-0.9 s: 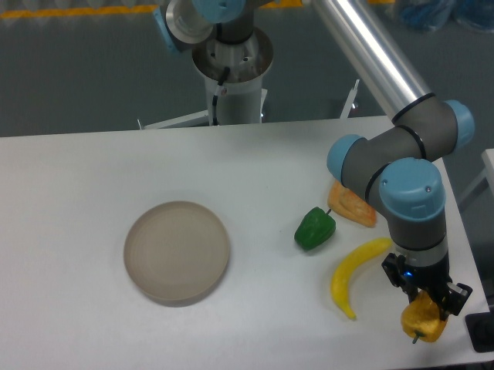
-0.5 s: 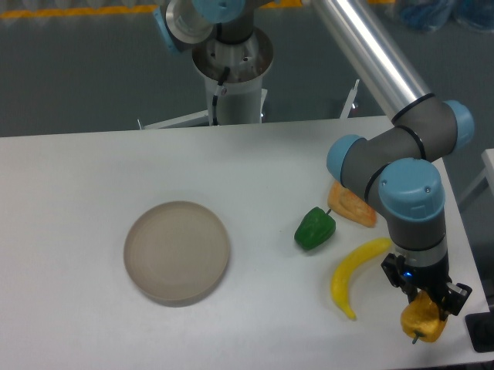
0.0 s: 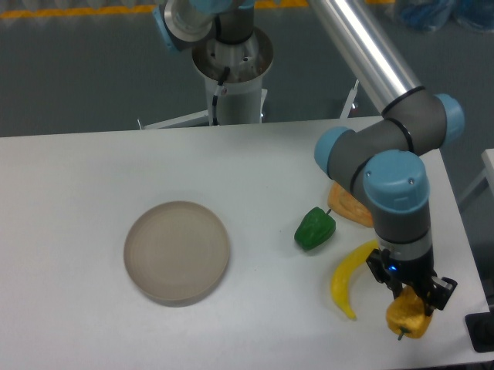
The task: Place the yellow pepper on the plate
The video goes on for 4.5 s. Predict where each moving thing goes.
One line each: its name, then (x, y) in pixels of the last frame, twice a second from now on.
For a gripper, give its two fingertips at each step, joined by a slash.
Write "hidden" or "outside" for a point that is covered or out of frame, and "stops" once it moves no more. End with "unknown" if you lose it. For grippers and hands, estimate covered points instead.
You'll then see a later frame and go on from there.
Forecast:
yellow bell pepper: (409, 311) (331, 265) (240, 242) (201, 244) (187, 248) (179, 250) stops
gripper: (430, 313)/(411, 305) (349, 261)/(332, 254) (243, 233)/(226, 230) (209, 240)/(194, 236) (193, 248)/(180, 243) (190, 247)/(177, 241) (189, 247)/(175, 241) (187, 247)/(173, 241) (198, 251)/(163, 237) (229, 249)/(188, 236)

